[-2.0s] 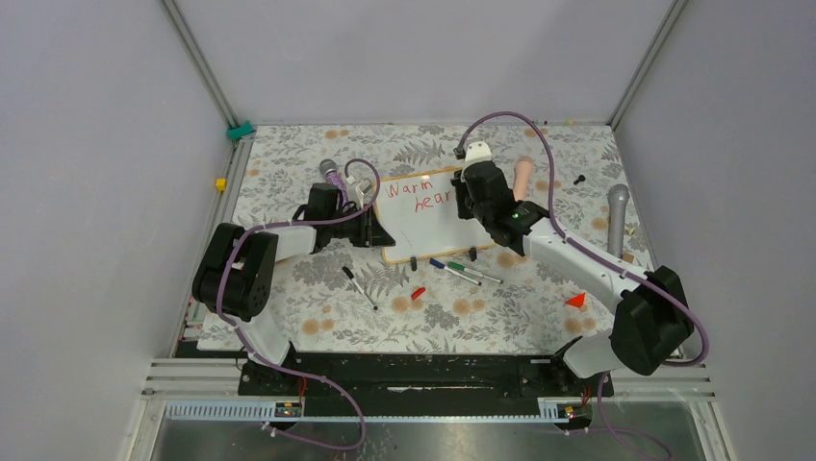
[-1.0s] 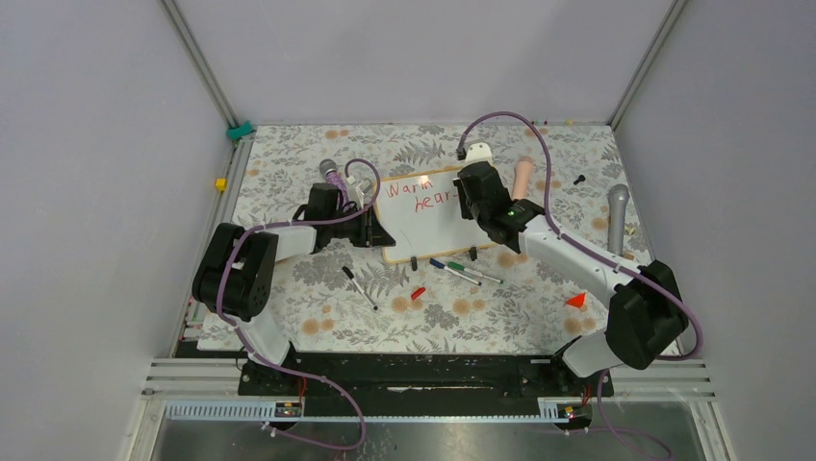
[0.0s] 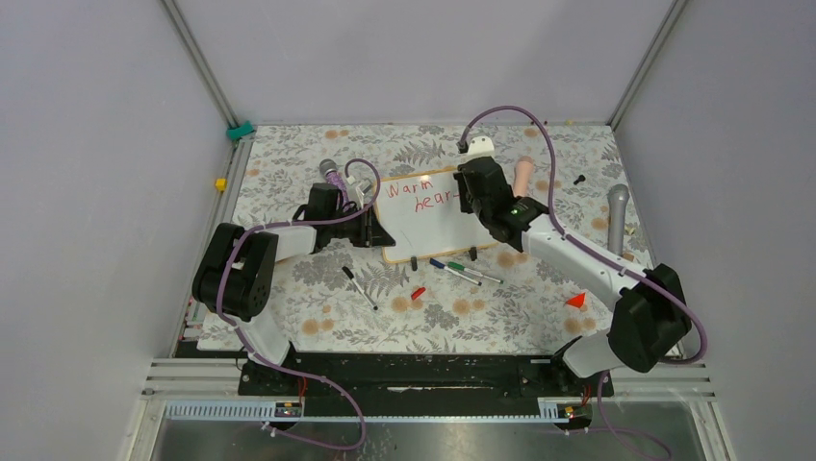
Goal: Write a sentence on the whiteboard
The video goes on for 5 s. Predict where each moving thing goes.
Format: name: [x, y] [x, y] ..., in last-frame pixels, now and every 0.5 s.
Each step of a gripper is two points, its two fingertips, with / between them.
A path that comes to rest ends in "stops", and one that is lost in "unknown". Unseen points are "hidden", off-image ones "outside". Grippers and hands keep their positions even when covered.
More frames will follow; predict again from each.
robot's right gripper: [465, 190]/[468, 189] [464, 191]/[467, 190] [463, 196]/[466, 195] [466, 206]/[469, 205] [469, 208]/[471, 207] [471, 204]/[474, 203] [482, 196]/[484, 196] stops

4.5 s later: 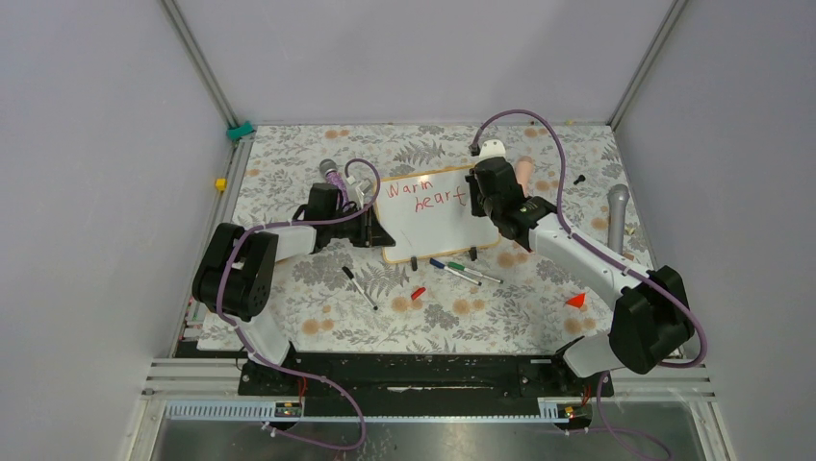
red marker: hidden hidden hidden hidden hidden hidden hidden hidden hidden [479, 197] [471, 215]

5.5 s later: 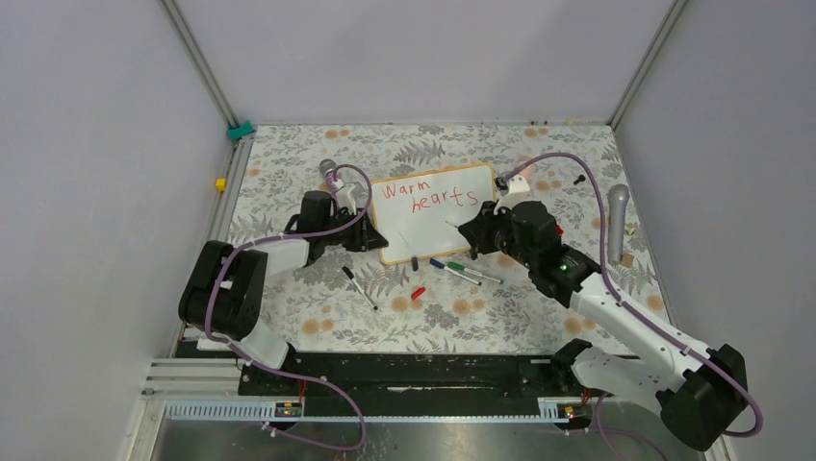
red marker: [463, 228] [447, 225] [432, 221] [421, 218] [423, 218] [426, 222] [425, 224] [422, 227] [422, 227] hidden hidden
robot's right gripper: [461, 227]/[463, 227] [451, 222]/[454, 221] [425, 214]/[428, 213] [420, 223]/[423, 222] [423, 218]/[426, 217] [428, 214]/[430, 212] [423, 218]/[426, 216] [421, 222]/[424, 221] [421, 224]/[424, 222] [424, 230]/[427, 228] [422, 234]/[424, 232]

